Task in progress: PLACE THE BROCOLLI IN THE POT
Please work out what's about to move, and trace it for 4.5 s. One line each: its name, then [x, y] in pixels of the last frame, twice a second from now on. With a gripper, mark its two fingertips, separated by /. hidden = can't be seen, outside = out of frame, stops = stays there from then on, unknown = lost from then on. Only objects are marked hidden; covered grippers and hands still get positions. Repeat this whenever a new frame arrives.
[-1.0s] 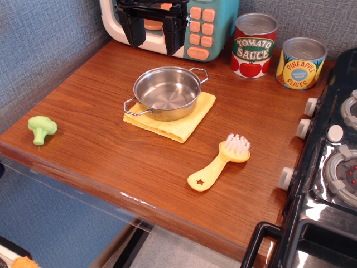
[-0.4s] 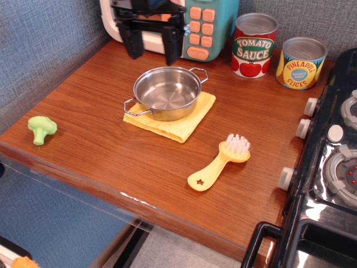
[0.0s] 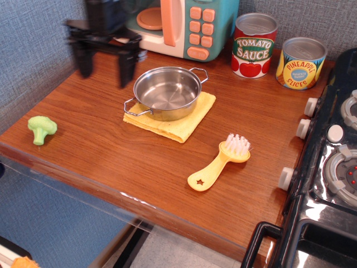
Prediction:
green toy broccoli: [42, 128] [42, 128] [42, 128] [46, 128] [50, 122] [78, 79] [143, 68] [157, 81] [155, 93] [151, 92]
black robot gripper: [86, 77]/[124, 87] [25, 117]/[65, 121] [13, 136]/[49, 132] [30, 140]/[64, 138] [38, 130]/[67, 135] [68, 85]/[96, 94] [134, 73]/[158, 84] [147, 82]/[171, 94] [143, 78]/[175, 89] [123, 79]/[156, 89]

